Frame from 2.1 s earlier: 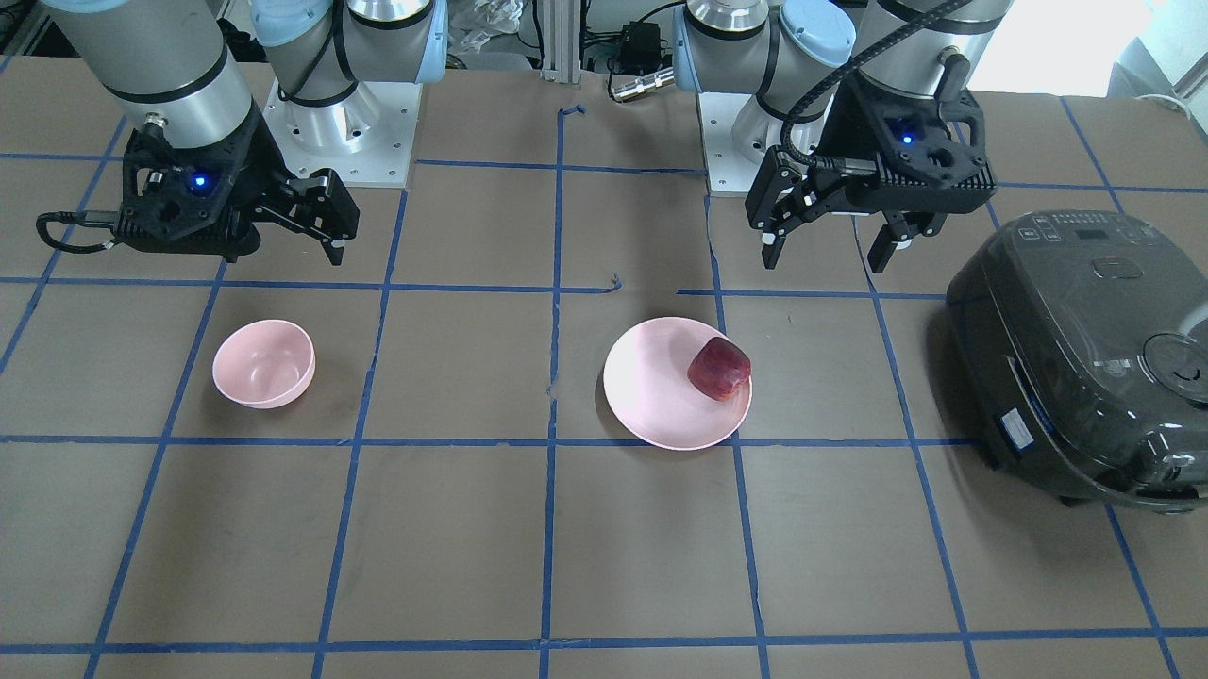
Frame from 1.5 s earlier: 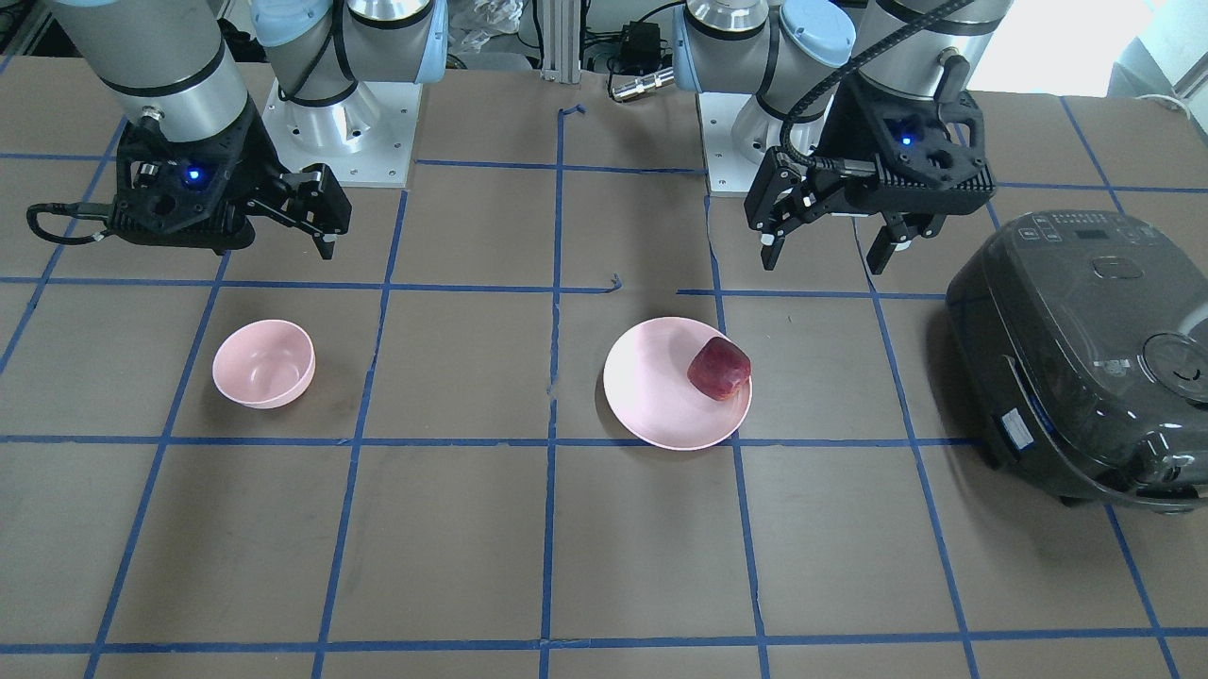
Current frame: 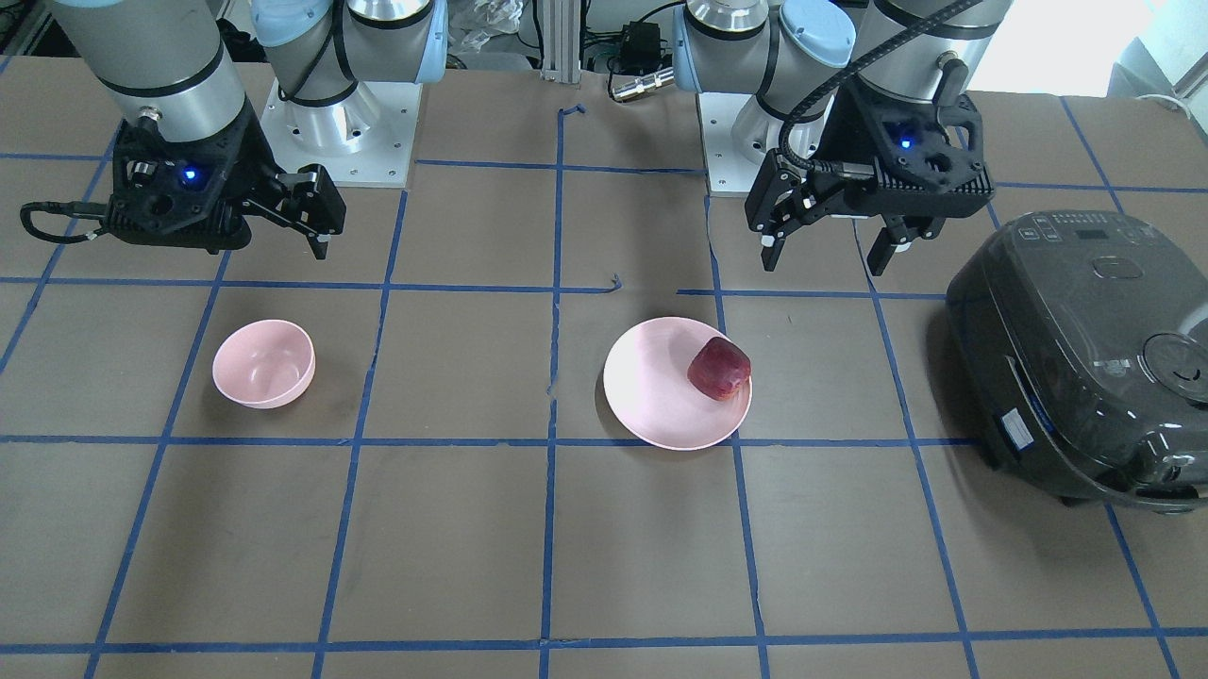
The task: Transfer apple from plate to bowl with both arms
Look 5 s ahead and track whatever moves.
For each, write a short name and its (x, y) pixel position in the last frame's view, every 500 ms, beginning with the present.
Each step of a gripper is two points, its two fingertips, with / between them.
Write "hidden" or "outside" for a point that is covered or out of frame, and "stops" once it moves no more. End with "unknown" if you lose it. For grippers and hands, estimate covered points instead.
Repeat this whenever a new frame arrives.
robot's left gripper: (869, 269)/(772, 266) (869, 269)/(773, 266) (869, 269)/(772, 266) (869, 269)/(772, 267) (862, 274)/(767, 271) (822, 296)/(732, 283) (783, 359)/(707, 334) (758, 391)/(694, 359) (746, 398)/(686, 363) stops
robot's right gripper: (319, 252)/(223, 247) (319, 257)/(222, 252) (317, 263)/(221, 258) (278, 268)/(181, 266) (236, 290)/(143, 296) (233, 322)/(150, 334) (248, 332)/(175, 344) (263, 345)/(195, 358) (268, 351)/(208, 362) (249, 359)/(234, 362) (244, 363)/(241, 364)

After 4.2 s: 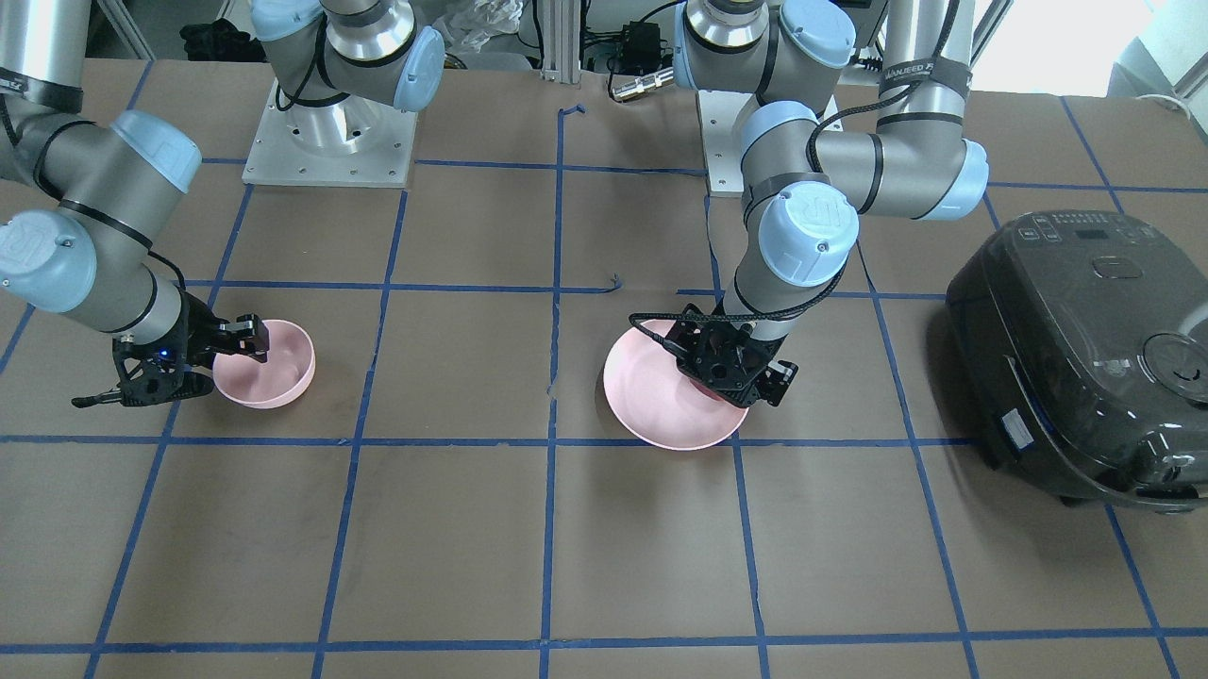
red apple: (719, 368) (719, 368) (719, 368) (719, 368) (719, 368) (722, 370) (715, 372) (696, 372) (678, 372) (638, 368) (561, 360)
small pink bowl: (262, 362) (274, 359) (289, 356) (357, 355) (421, 354) (439, 353) stops
robot's left gripper: (744, 400)/(685, 365) (748, 401)/(689, 366) (747, 396)/(689, 362) (746, 393)/(688, 359) (746, 392)/(690, 360) (742, 389)/(697, 364) (756, 386)/(708, 363) (759, 383)/(705, 367) (731, 377)/(673, 369) (672, 376)/(614, 375) (581, 380)/(523, 380)
robot's right gripper: (266, 353)/(216, 362) (242, 361)/(238, 361) (251, 365)/(248, 366) (305, 367)/(302, 367) (385, 358)/(382, 358) (409, 351)/(406, 352) (417, 351)/(400, 353) (422, 354)/(376, 359) (395, 337)/(320, 341) (340, 311)/(258, 311) (312, 284)/(227, 281)

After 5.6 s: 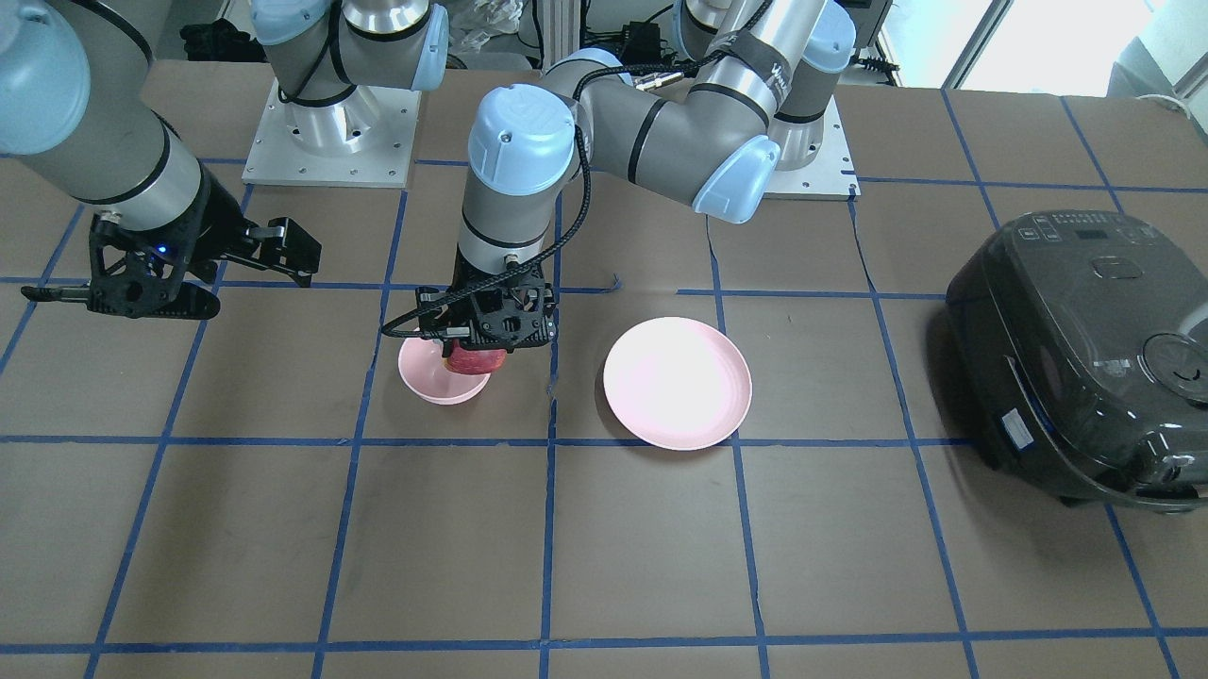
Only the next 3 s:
red apple: (474, 351) (463, 356) (453, 361) (448, 366) stops
robot's left gripper: (506, 350)/(449, 355) (489, 347)/(434, 352) (488, 352)/(432, 357) (497, 344)/(424, 348) (595, 342)/(517, 338) (787, 290)/(699, 283) (884, 236)/(783, 230)
robot's right gripper: (306, 278)/(219, 274) (307, 277)/(221, 274) (304, 276)/(217, 273) (301, 268)/(213, 264) (296, 262)/(206, 256) (328, 249)/(240, 240) (331, 238)/(241, 230)

